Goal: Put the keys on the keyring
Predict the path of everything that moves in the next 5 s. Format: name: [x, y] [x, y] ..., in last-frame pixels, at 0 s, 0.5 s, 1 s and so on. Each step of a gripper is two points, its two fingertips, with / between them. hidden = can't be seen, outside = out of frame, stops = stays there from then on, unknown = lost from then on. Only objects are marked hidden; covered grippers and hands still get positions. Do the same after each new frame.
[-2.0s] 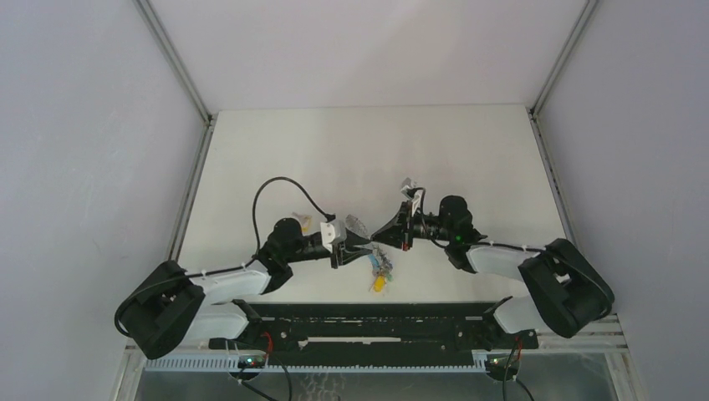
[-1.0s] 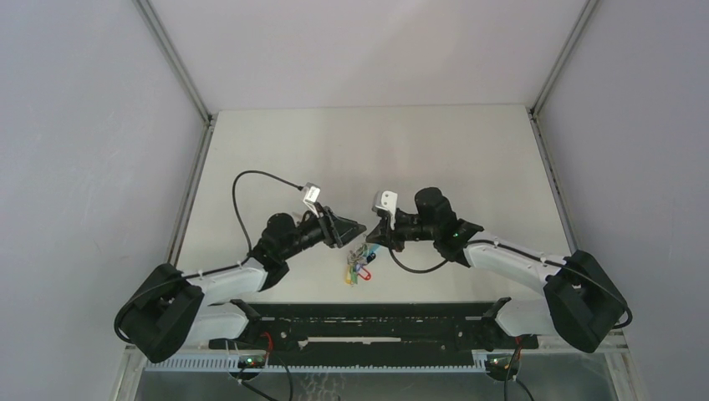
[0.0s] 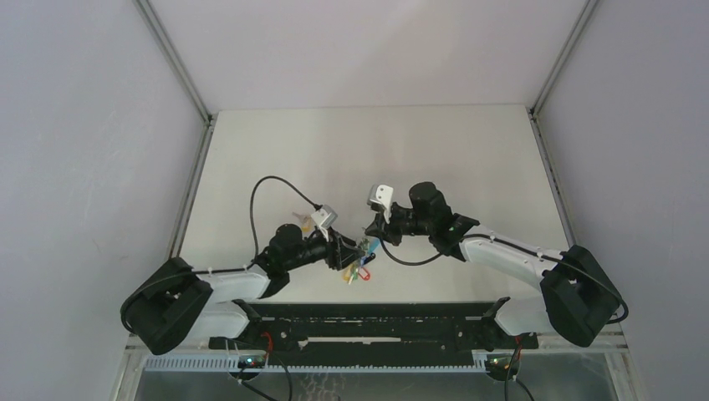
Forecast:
robot's left gripper: [357, 244]/[364, 252] [364, 249]/[366, 251] [365, 248]/[366, 251] [365, 249]/[366, 251] [365, 249]/[366, 251] [364, 249]/[366, 252] [351, 226]/[358, 237] [354, 227]/[360, 239] [365, 233]/[368, 240] [371, 234]/[372, 238] [372, 236]/[372, 236]
robot's right gripper: [365, 233]/[365, 232] [364, 241]/[364, 238] [381, 246]/[383, 238] [374, 241]/[376, 234] [371, 240]/[373, 232] [371, 234]/[371, 234] [382, 227]/[382, 226] [377, 230]/[377, 230] [373, 231]/[373, 231] stops

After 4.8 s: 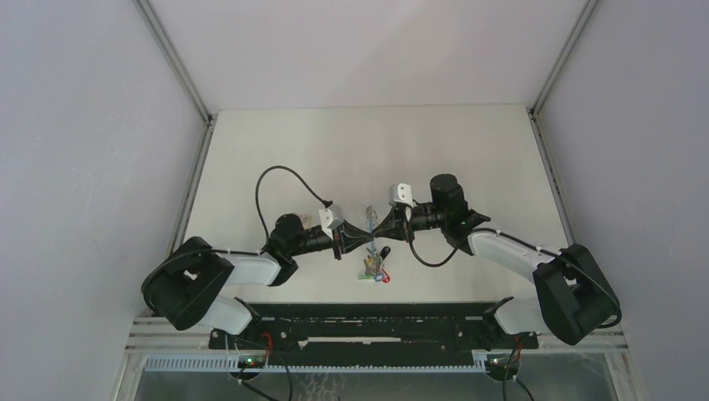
large metal keyring with tagged keys: [373, 246] [368, 246] [351, 234] [347, 237] [344, 241] [348, 236] [353, 239] [352, 249] stops
robot's left gripper: [373, 236]/[373, 237] [365, 235]/[365, 235] [351, 220]/[351, 220] [342, 229]/[342, 229] [350, 236]/[350, 236] [352, 236]/[352, 236] [351, 235]/[351, 235] [351, 236]/[351, 236] [353, 242]/[353, 242] stops
robot's right gripper: [371, 234]/[371, 233] [375, 230]/[376, 225] [370, 243]/[372, 234] [355, 240]/[358, 229] [354, 242]/[356, 232] [360, 236]/[360, 236] [363, 246]/[366, 236] [363, 247]/[364, 236] [359, 243]/[360, 235] [354, 244]/[353, 238] [354, 241]/[353, 237]

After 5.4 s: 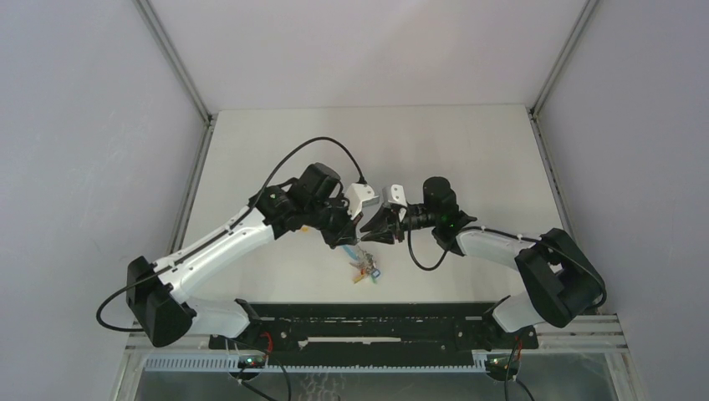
large metal keyring with tagged keys: [356, 250] [361, 252] [361, 253] [362, 253] [363, 255] [366, 255] [370, 253] [374, 250] [379, 246] [380, 247] [374, 238]
key with yellow tag: [302, 220] [302, 220] [302, 220] [302, 220] [302, 220] [302, 220] [312, 220] [329, 219] [346, 218] [359, 221] [366, 223]
robot's left gripper: [356, 242]/[356, 242] [359, 241]/[359, 241] [361, 240]/[361, 240] [363, 241]/[363, 241] [363, 242]/[363, 242] [342, 218]/[350, 226] [294, 211]/[310, 210] [302, 215]/[308, 214] [338, 215]/[342, 214] [345, 211]/[355, 208] [328, 206]/[338, 210]
robot's right gripper: [360, 238]/[359, 231] [364, 241]/[363, 235] [365, 242]/[364, 235] [363, 243]/[362, 237] [362, 241]/[362, 241] [368, 241]/[368, 241] [369, 241]/[369, 240] [370, 240]/[370, 240] [376, 240]/[376, 239] [382, 241]/[382, 241] [374, 226]/[374, 225]

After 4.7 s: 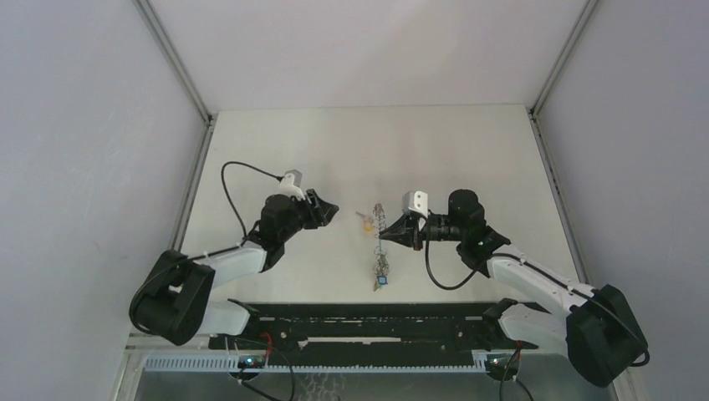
large metal keyring with tagged keys: [380, 247] [371, 234] [367, 238] [363, 244] [356, 245] [348, 246] [342, 250] [337, 254] [338, 255] [339, 254] [340, 244]
robot's left gripper: [326, 208]/[337, 207] [336, 205]/[343, 214] [356, 226]/[358, 234] [362, 231]/[362, 235] [362, 237]/[362, 237] [349, 238]/[349, 238] [338, 233]/[338, 233] [333, 241]/[333, 241] [335, 241]/[335, 241] [337, 239]/[337, 239] [332, 232]/[337, 238]
robot's right gripper: [379, 234]/[379, 234] [371, 222]/[371, 221] [365, 224]/[365, 224] [361, 232]/[361, 232] [361, 233]/[361, 233] [368, 243]/[367, 235] [360, 233]/[360, 226] [345, 232]/[343, 224] [337, 238]/[335, 231] [337, 237]/[336, 236] [338, 232]/[338, 231]

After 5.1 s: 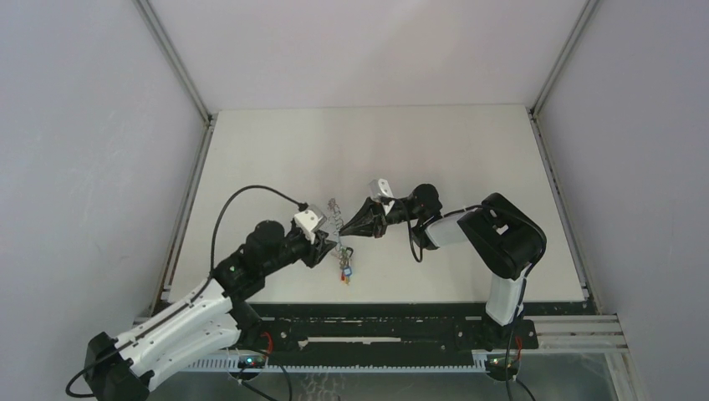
large metal keyring with tagged keys: [340, 240] [341, 245] [343, 245] [343, 248] stops

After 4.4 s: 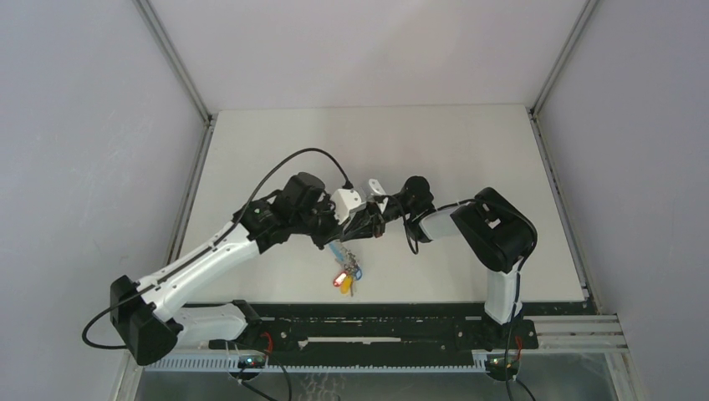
robot's right gripper: [339, 238]/[339, 238] [341, 235]/[340, 235] [343, 235]/[343, 235] [344, 236]/[344, 235] [346, 234]/[345, 234] stops

